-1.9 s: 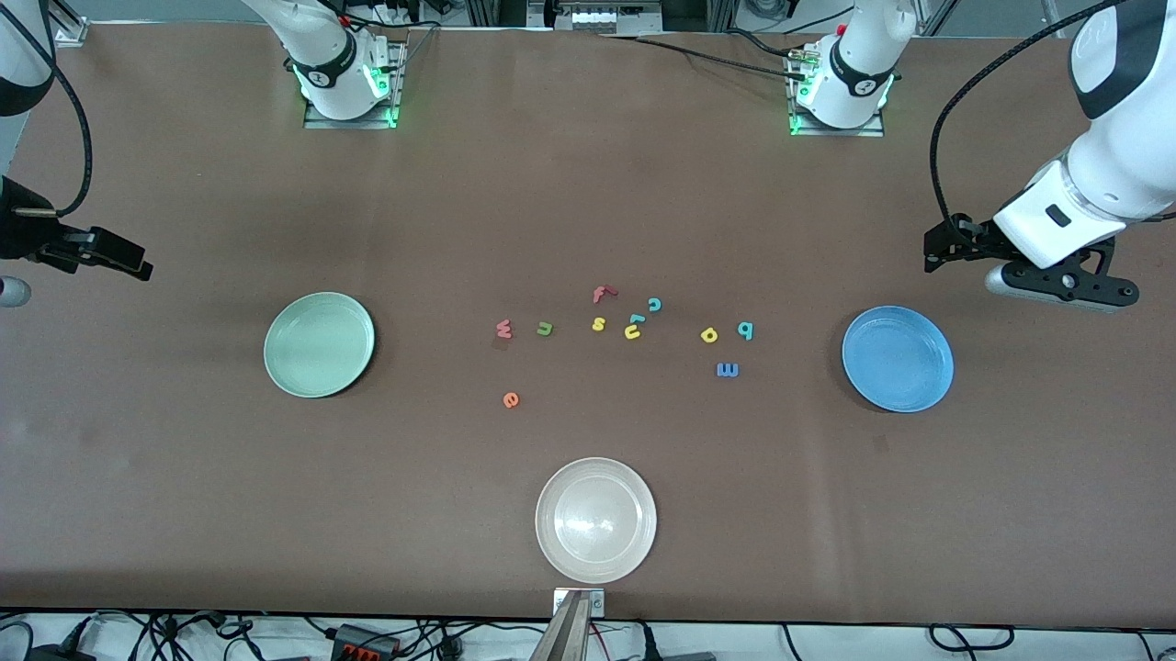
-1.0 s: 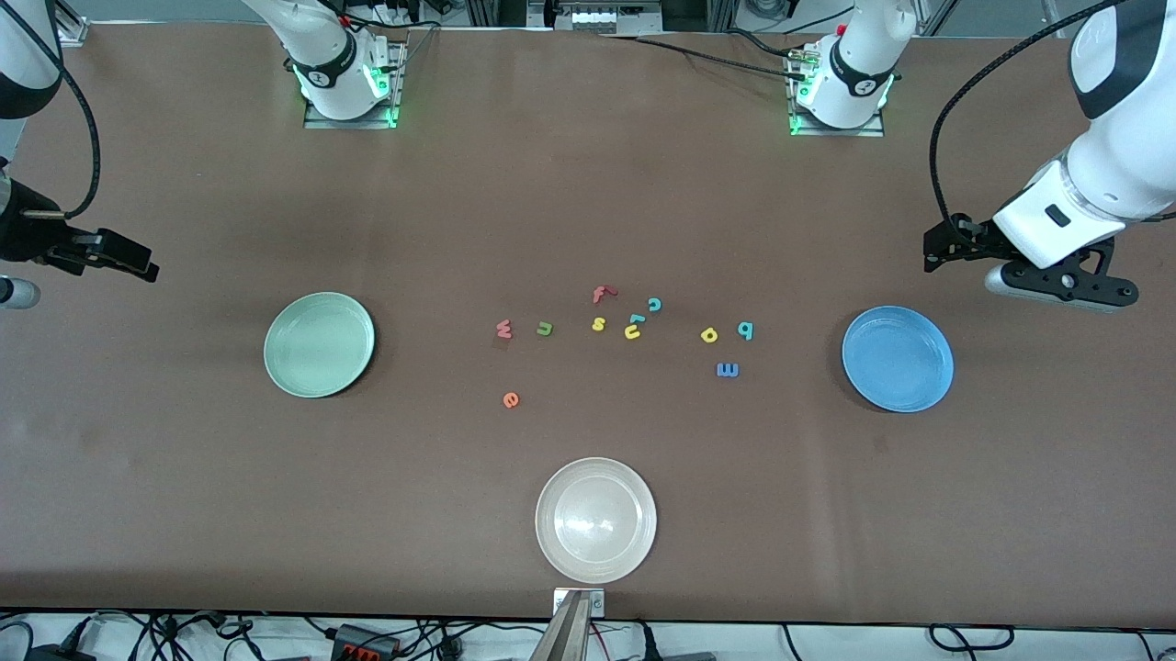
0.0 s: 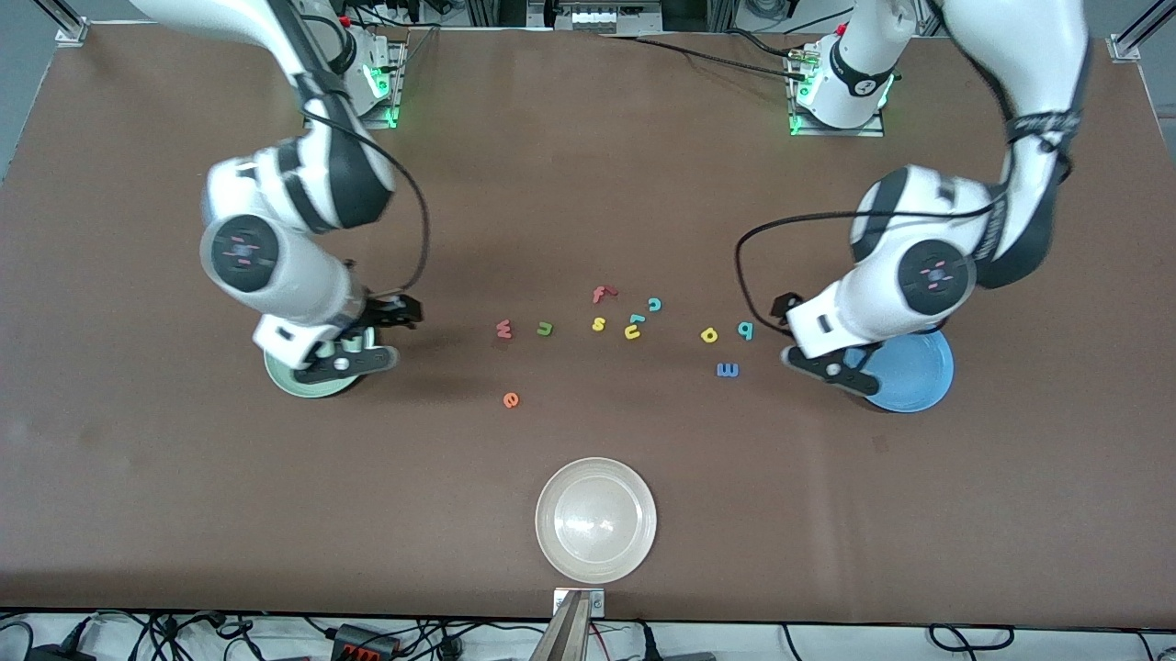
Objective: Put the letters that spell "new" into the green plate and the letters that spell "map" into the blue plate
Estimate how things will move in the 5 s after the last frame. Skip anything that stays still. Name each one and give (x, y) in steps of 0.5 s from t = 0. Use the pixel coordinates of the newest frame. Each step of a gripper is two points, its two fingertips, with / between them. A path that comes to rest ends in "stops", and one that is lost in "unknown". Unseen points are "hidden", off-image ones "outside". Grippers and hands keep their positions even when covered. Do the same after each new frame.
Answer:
red letter w: (503, 329) (503, 329) (503, 329) (503, 329) hidden hidden hidden hidden hidden hidden (342, 342)
teal letter p: (744, 330) hidden hidden hidden hidden hidden hidden hidden hidden (858, 365) (858, 365)
robot's left gripper: (785, 320)/(838, 340) (741, 334)/(788, 357) (737, 325)/(781, 342) (731, 321)/(771, 336) (743, 327)/(756, 332) (762, 329)/(776, 333) (865, 352)/(880, 356) (854, 353)/(886, 364) (779, 337)/(830, 351) (695, 327)/(743, 326) (683, 332)/(718, 331)
robot's right gripper: (349, 332)/(405, 321) (432, 326)/(483, 320) (459, 321)/(501, 318) (479, 318)/(514, 316) (485, 322)/(517, 320) (490, 322)/(514, 320) (492, 327)/(505, 326) (368, 338)/(383, 340) (331, 329)/(345, 331) (324, 330)/(343, 333) (315, 363)/(366, 367)

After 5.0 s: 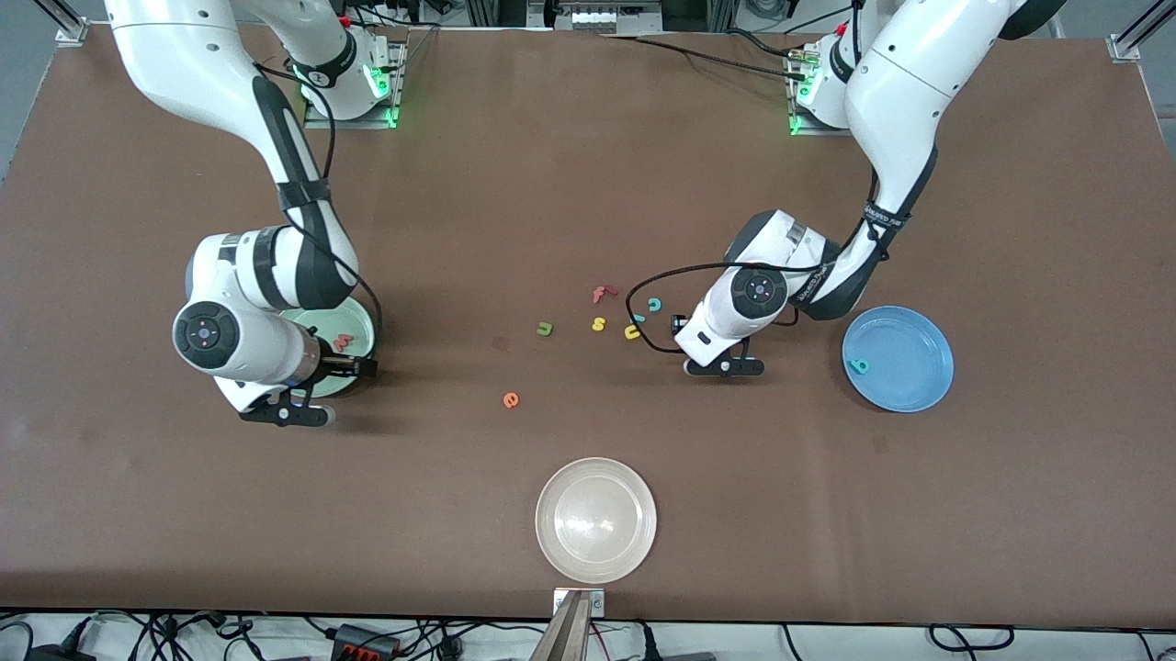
orange letter e: (511, 398) (511, 398) (511, 398) hidden hidden hidden hidden hidden hidden hidden (325, 354)
robot's left gripper: (683, 332)/(718, 331) (694, 333)/(711, 333) (735, 339)/(751, 340) (853, 356)/(870, 360) (891, 346)/(919, 353) (821, 345)/(869, 367) (746, 333)/(775, 375) (727, 338)/(735, 385) (732, 352)/(735, 392) (729, 359)/(730, 391) (731, 369)/(731, 383)
robot's right gripper: (315, 363)/(366, 367) (413, 378)/(461, 373) (469, 389)/(507, 376) (485, 395)/(520, 383) (487, 400)/(519, 389) (496, 398)/(512, 392) (457, 398)/(472, 394) (319, 361)/(334, 360) (309, 346)/(326, 346) (315, 360)/(362, 355) (460, 345)/(492, 343)

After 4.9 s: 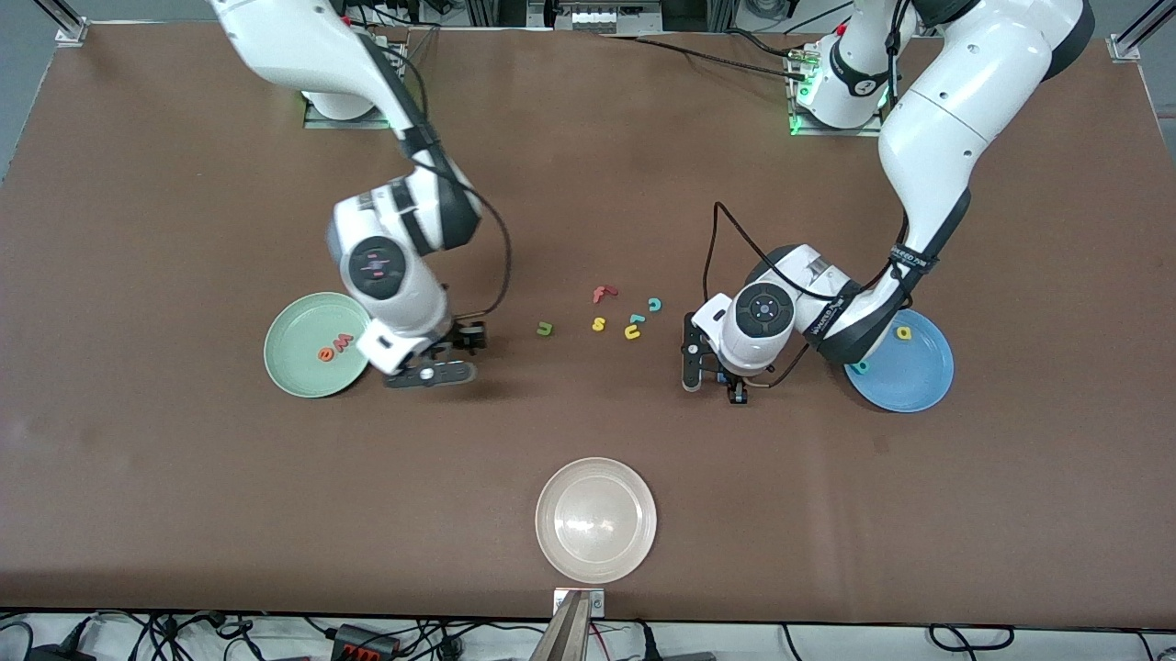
green letter n: (544, 329) hidden hidden hidden hidden hidden hidden hidden hidden hidden (300, 347)
blue letter m: (728, 369) hidden hidden hidden hidden (875, 340) stops
robot's left gripper: (731, 369)/(731, 383) (756, 374)/(757, 388) (872, 365)/(880, 379) (889, 330)/(901, 338) (879, 327)/(898, 339) (873, 329)/(918, 353) (925, 314)/(983, 335) (947, 294)/(1014, 307) (948, 298)/(1016, 301) (942, 264)/(1010, 266) (944, 256)/(1013, 257)
robot's right gripper: (432, 350)/(467, 346) (492, 338)/(521, 338) (523, 328)/(551, 331) (529, 323)/(555, 328) (533, 325)/(548, 328) (530, 331)/(543, 333) (373, 354)/(388, 356) (278, 337)/(293, 336) (276, 342)/(291, 341) (267, 347)/(302, 347) (223, 332)/(279, 338)

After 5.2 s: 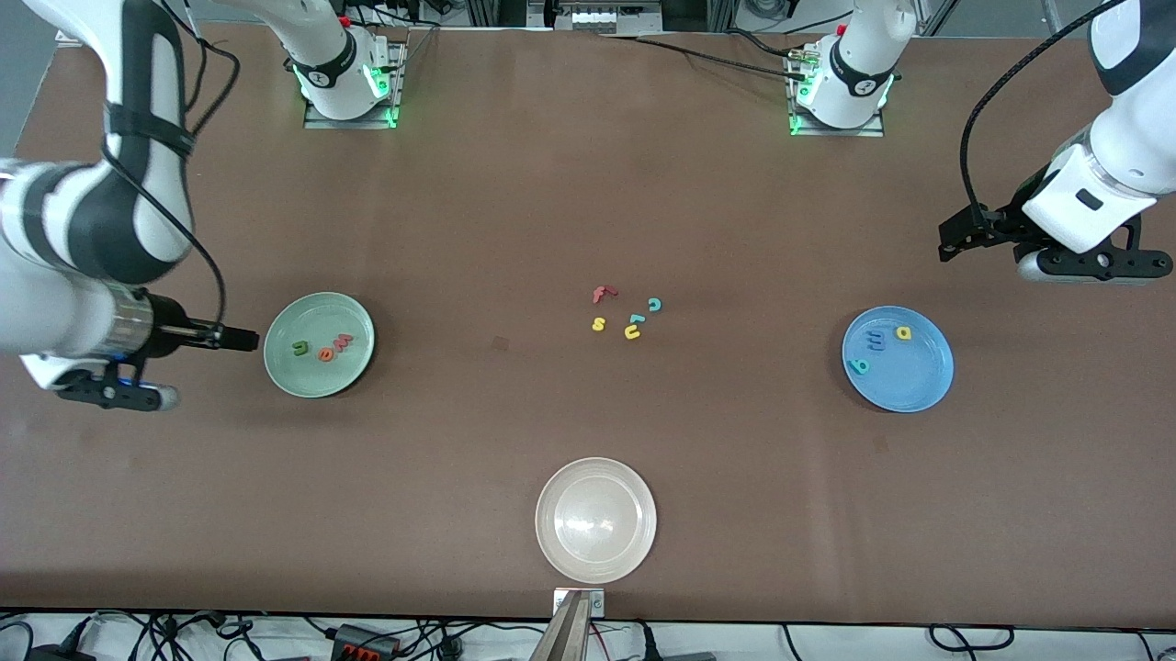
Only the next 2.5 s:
robot's right gripper: (194, 329)/(252, 339) (74, 293)/(139, 307) (1, 269)/(68, 286) outside/(66, 274) outside/(71, 264) (17, 252)/(88, 264)

